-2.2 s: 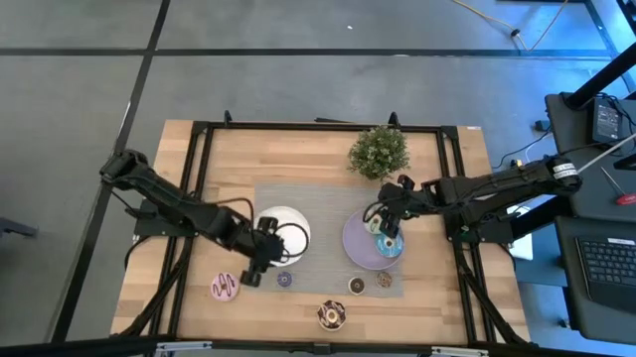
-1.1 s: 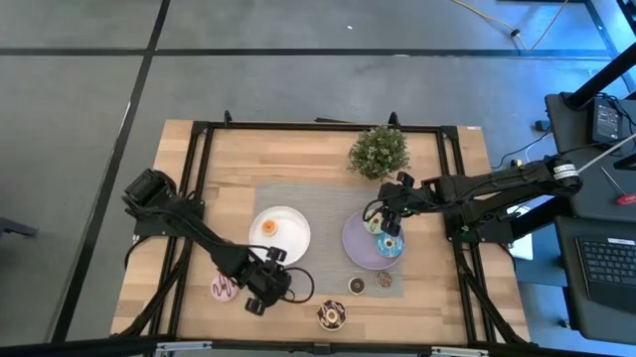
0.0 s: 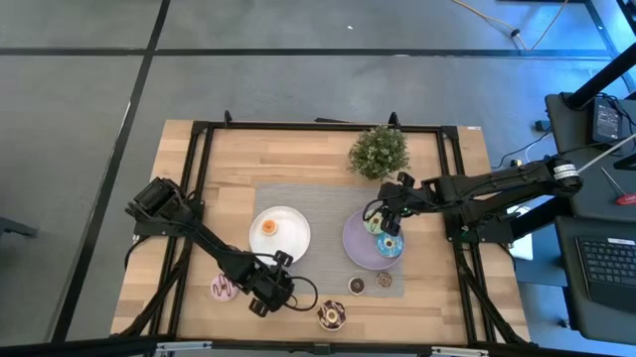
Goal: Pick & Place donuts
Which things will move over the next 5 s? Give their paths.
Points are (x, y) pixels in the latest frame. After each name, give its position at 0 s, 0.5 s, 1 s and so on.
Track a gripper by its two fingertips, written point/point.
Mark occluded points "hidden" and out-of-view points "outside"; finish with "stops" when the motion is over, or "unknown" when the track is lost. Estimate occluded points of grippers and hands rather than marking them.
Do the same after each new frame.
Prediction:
robot's left gripper: (287, 284)/(284, 290) (287, 284)/(286, 286) (284, 279)/(284, 281) (278, 253)/(278, 256) (276, 243)/(277, 245) (273, 246)/(275, 249) (272, 248)/(273, 251) (271, 247)/(273, 254) (269, 246)/(273, 256) (269, 245)/(273, 256) (262, 244)/(268, 255)

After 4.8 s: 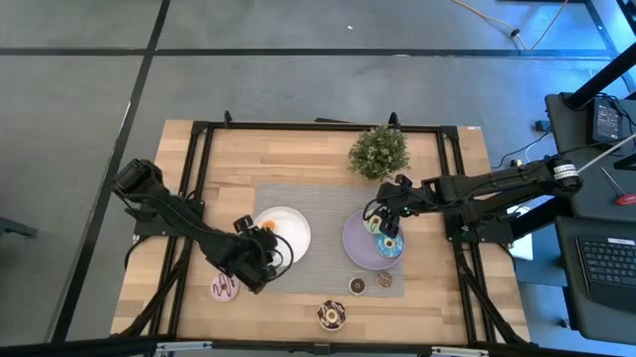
pink donut with chocolate drizzle: (225, 287) (225, 287) (225, 287) (225, 287) (225, 287) (225, 287) (225, 287) (225, 286) (236, 281) (263, 258) (294, 205)
robot's left gripper: (268, 237)/(273, 248) (249, 251)/(256, 261) (221, 263)/(230, 271) (215, 279)/(224, 285) (221, 275)/(229, 283) (216, 273)/(227, 283) (215, 274)/(227, 283) (214, 279)/(225, 289) (218, 280)/(225, 286) (264, 244)/(269, 250) (292, 198)/(298, 203)
robot's right gripper: (374, 213)/(378, 203) (371, 210)/(376, 201) (362, 208)/(368, 202) (361, 214)/(367, 207) (362, 214)/(367, 207) (362, 214)/(367, 207) (362, 214)/(367, 207) (362, 214)/(367, 207) (362, 214)/(367, 207) (350, 205)/(355, 197) (328, 209)/(332, 196)

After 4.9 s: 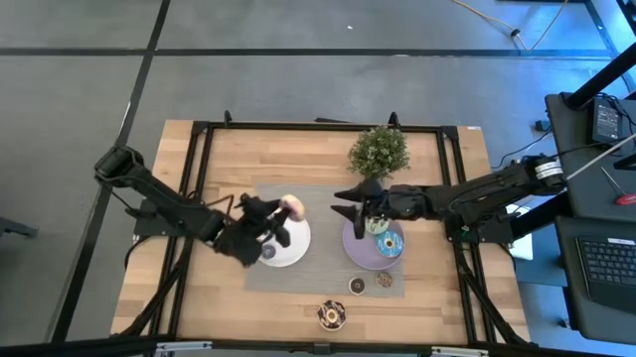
pink donut with chocolate drizzle: (292, 207) (303, 195) (304, 193) (304, 190) (304, 190) (308, 194) (325, 213) (343, 231) (360, 241) (362, 234) (362, 231)
robot's left gripper: (287, 200)/(293, 205) (298, 187)/(304, 193) (297, 183)/(304, 188) (298, 181)/(304, 186) (299, 181)/(305, 187) (298, 183)/(307, 192) (290, 190)/(301, 205) (278, 196)/(288, 213) stops
robot's right gripper: (331, 207)/(335, 196) (322, 207)/(330, 190) (310, 209)/(317, 188) (305, 209)/(311, 193) (308, 199)/(312, 191) (309, 197)/(311, 194) (311, 197)/(312, 194) (334, 230)/(335, 228) (361, 247)/(362, 245) (365, 242)/(366, 240) (364, 240)/(364, 238)

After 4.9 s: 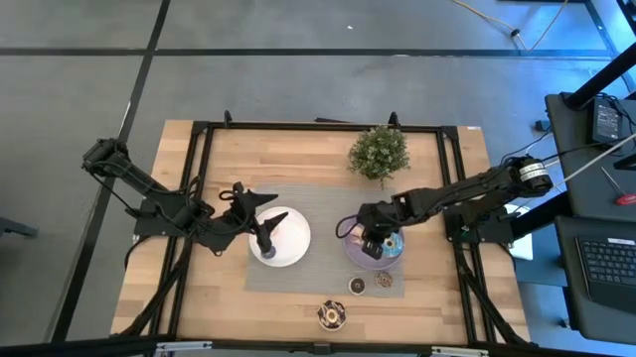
robot's left gripper: (279, 196)/(288, 212) (279, 196)/(288, 212) (279, 197)/(288, 213) (279, 197)/(288, 213) (279, 197)/(288, 213) (280, 199)/(289, 215) (281, 200)/(289, 216) (281, 200)/(289, 216) (281, 200)/(289, 216) (285, 216)/(290, 233) (285, 220)/(289, 236)
robot's right gripper: (364, 240)/(365, 238) (363, 240)/(365, 235) (365, 237)/(368, 230) (368, 227)/(372, 219) (370, 229)/(375, 222) (367, 226)/(375, 216) (372, 228)/(382, 216) (376, 230)/(386, 217) (366, 236)/(373, 221) (373, 267)/(383, 254) (380, 282)/(393, 272)

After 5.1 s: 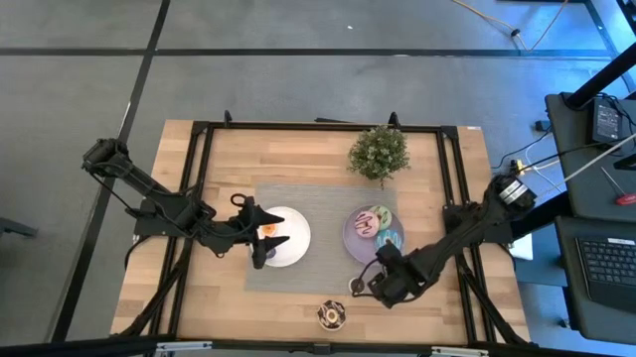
small brown sprinkled donut: hidden hidden hidden hidden hidden (351, 255) (335, 251) (328, 252) (327, 253) stops
robot's left gripper: (285, 220)/(290, 237) (285, 220)/(290, 237) (285, 220)/(290, 237) (285, 220)/(290, 237) (300, 228)/(302, 247) (323, 235)/(323, 253) (324, 239)/(323, 252) (325, 243)/(323, 254) (325, 247)/(323, 254) stops
robot's right gripper: (382, 281)/(396, 272) (385, 281)/(399, 271) (384, 280)/(393, 274) (391, 278)/(394, 275) (379, 276)/(382, 272) (351, 256)/(354, 253) (334, 251)/(336, 248) (328, 252)/(330, 248) (327, 252)/(329, 249) (326, 252)/(328, 249) (330, 251)/(336, 240)

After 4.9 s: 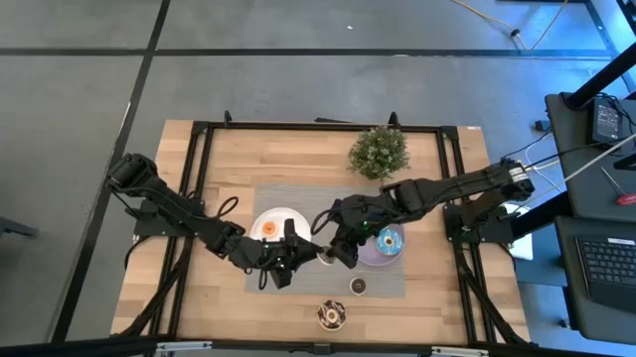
small brown sprinkled donut: (326, 256) (316, 252) (306, 248) (296, 249) (290, 253) stops
robot's left gripper: (324, 250)/(323, 253) (303, 234)/(304, 238) (301, 237)/(301, 240) (291, 239)/(291, 242) (290, 245)/(290, 248) (289, 247)/(289, 250) (288, 248)/(288, 255) (285, 251)/(284, 261) (283, 255)/(283, 266) (295, 271)/(296, 282) (297, 269)/(298, 280)
robot's right gripper: (327, 254)/(331, 245) (363, 207)/(375, 196) (354, 205)/(367, 193) (354, 214)/(366, 201) (354, 215)/(366, 201) (356, 214)/(368, 201) (357, 216)/(368, 202) (357, 218)/(368, 204) (357, 225)/(367, 211) (341, 265)/(346, 249) (332, 310)/(332, 292)

